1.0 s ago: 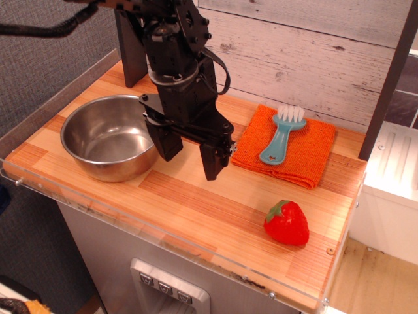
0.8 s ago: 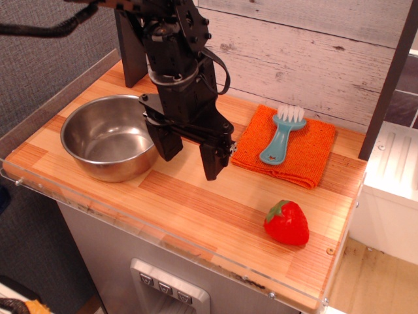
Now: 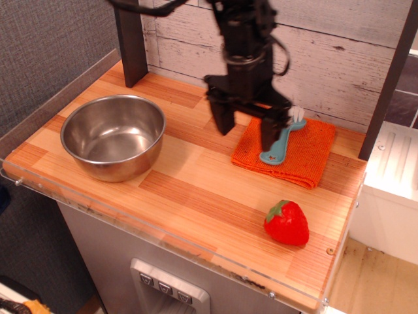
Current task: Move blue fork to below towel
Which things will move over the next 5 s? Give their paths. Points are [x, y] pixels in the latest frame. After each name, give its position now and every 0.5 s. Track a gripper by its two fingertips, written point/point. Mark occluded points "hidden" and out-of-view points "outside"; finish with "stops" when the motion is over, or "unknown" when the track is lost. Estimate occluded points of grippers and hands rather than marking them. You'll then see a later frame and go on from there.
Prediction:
blue brush with white bristles: [283, 134] [283, 134] [283, 134] [279, 131] [276, 130] [238, 132] [201, 156] [193, 183] [193, 194] [199, 200] [199, 200]
black robot gripper: [225, 133]/[267, 150] [254, 124]/[296, 141] [257, 128]/[299, 143] [264, 137]/[288, 144] [264, 135]/[285, 143] [227, 139]/[249, 146] [191, 164]/[212, 173] [183, 191]/[205, 201] [182, 201]/[204, 212] [172, 188]/[208, 203] [158, 166]/[206, 187]

